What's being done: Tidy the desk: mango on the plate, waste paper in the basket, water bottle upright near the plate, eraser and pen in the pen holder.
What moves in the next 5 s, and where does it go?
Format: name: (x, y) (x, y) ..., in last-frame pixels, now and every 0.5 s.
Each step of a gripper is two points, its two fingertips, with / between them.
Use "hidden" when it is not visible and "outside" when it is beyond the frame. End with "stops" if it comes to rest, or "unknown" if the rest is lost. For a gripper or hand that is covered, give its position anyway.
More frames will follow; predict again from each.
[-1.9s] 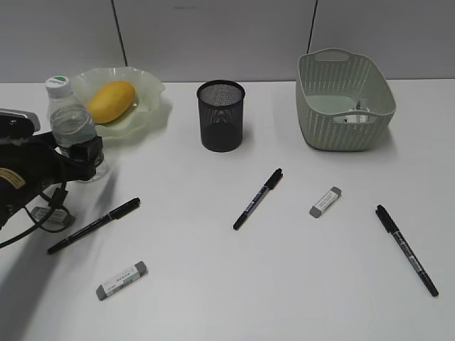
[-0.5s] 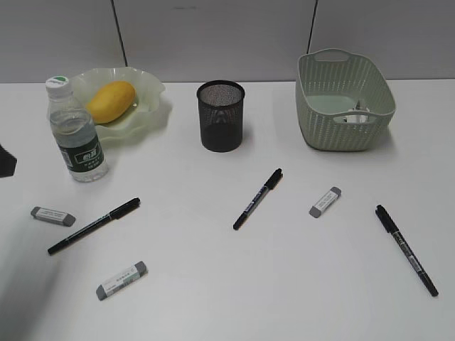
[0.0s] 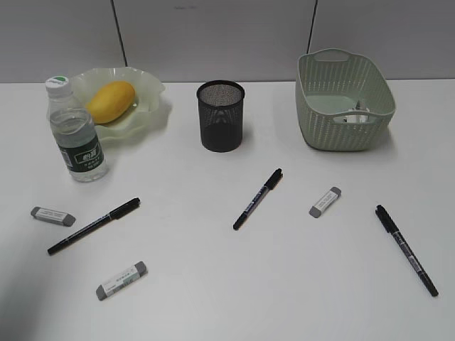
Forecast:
robot's right gripper: outside outside outside outside outside outside outside outside outside outside (406, 228)/(435, 229)

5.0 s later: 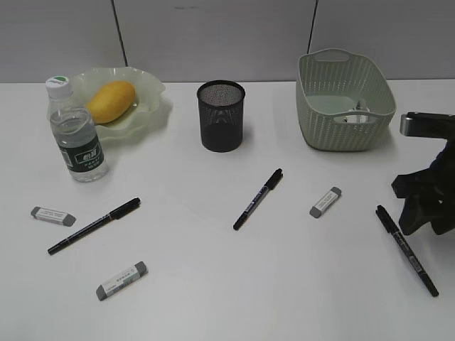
black marker pen: (407, 251) (407, 251) (407, 251) (406, 250) (383, 231) (331, 175) (284, 104) (237, 33) (222, 42) (220, 58) (219, 76)
robot's right gripper: (409, 228)/(439, 228) (395, 235)/(421, 231) (395, 247)/(420, 243) (407, 248)/(413, 247) (390, 228)/(396, 227) (307, 150)/(313, 148) (279, 57)/(285, 57) (232, 17)/(237, 16) (220, 44)/(225, 43) (219, 61)/(224, 59) (222, 72)/(227, 71)

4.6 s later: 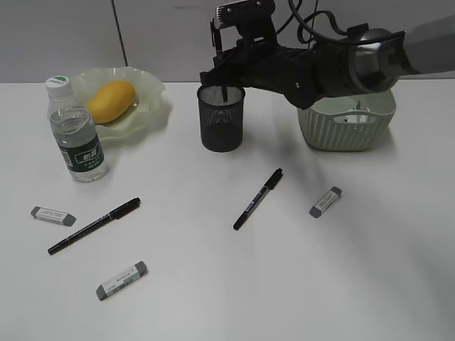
black marker pen: (220, 61) (218, 79) (216, 97) (215, 109) stops
robot's right gripper: (220, 64)/(225, 62) (222, 74)/(228, 72) (207, 82)/(230, 74) (250, 70)/(274, 63) (356, 71)/(383, 69) (398, 69)/(428, 68) outside outside outside stops

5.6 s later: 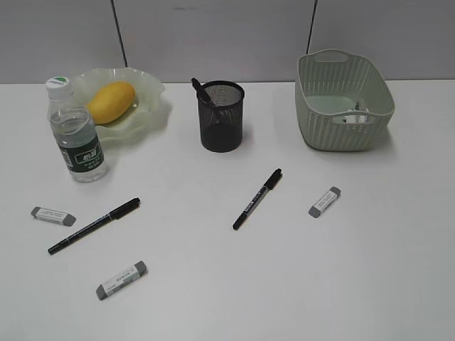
robot's left gripper: outside outside outside outside outside outside/(7, 180) (75, 197)/(88, 220) (99, 213)/(108, 231) (102, 214)/(111, 230) (105, 217)/(111, 228) (106, 220)/(108, 223)

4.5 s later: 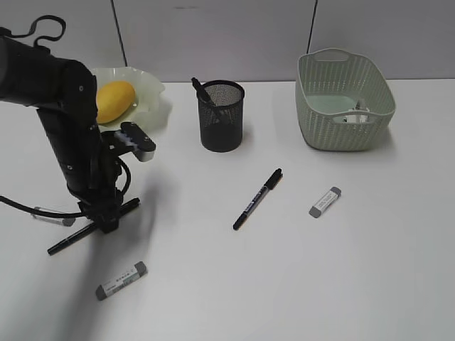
black marker pen: (94, 226) (100, 222) (106, 219) (190, 124) (231, 26) (216, 40) (215, 57) (218, 82) (220, 106) stops
robot's left gripper: (105, 217)/(111, 228) (106, 220)/(108, 223) (117, 207)/(121, 210) (193, 113)/(199, 115) (233, 1)/(238, 2) (216, 31)/(221, 31) (215, 54)/(219, 54) (207, 69)/(232, 68) (201, 41)/(229, 45) outside outside/(16, 10)

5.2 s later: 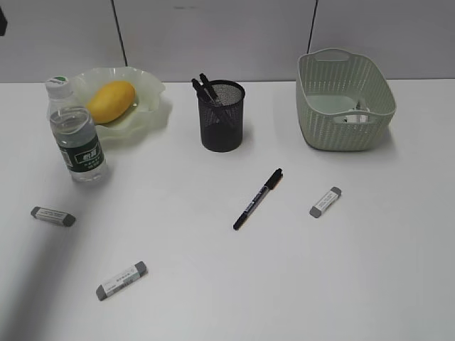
robot's right gripper: outside outside outside outside outside outside outside outside outside outside (309, 137)/(356, 154)

